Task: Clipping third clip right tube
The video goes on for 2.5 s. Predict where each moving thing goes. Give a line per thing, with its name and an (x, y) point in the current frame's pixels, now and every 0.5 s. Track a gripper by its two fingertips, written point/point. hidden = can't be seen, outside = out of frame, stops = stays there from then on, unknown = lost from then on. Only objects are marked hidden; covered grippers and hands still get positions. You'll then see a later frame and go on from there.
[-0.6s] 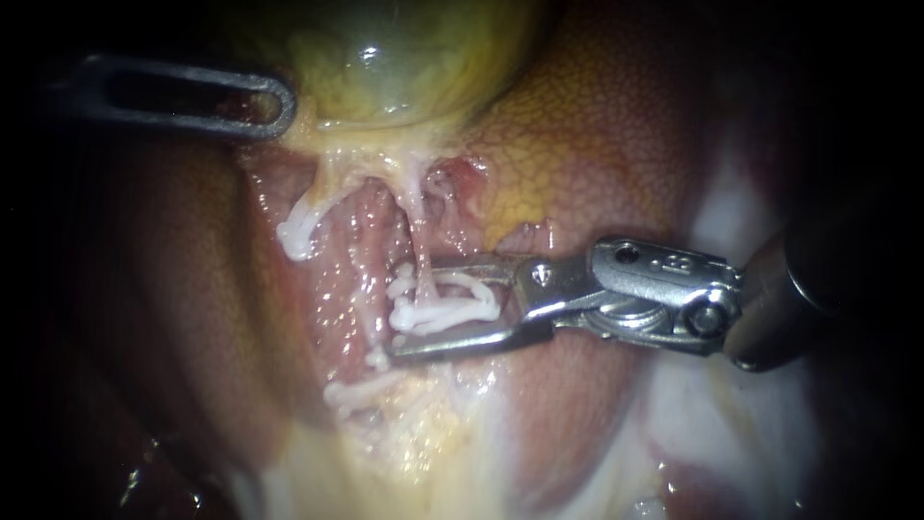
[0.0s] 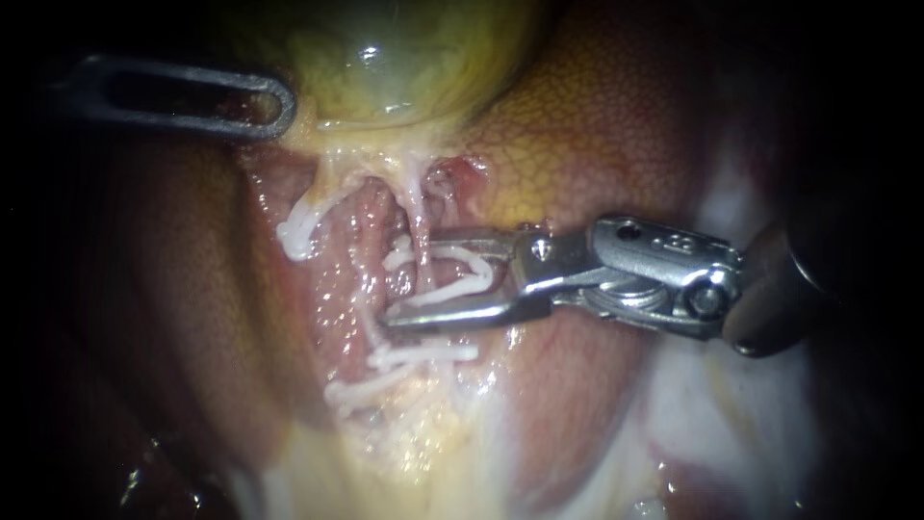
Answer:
white surgical clip: (439, 277) (419, 221) (427, 221) (427, 205) (426, 189) (426, 179)
right gripper: (381, 321)/(394, 241) (354, 263)/(371, 189) (368, 266)/(374, 192) (361, 241)/(365, 186) (355, 216)/(356, 180) (351, 201)/(351, 176)

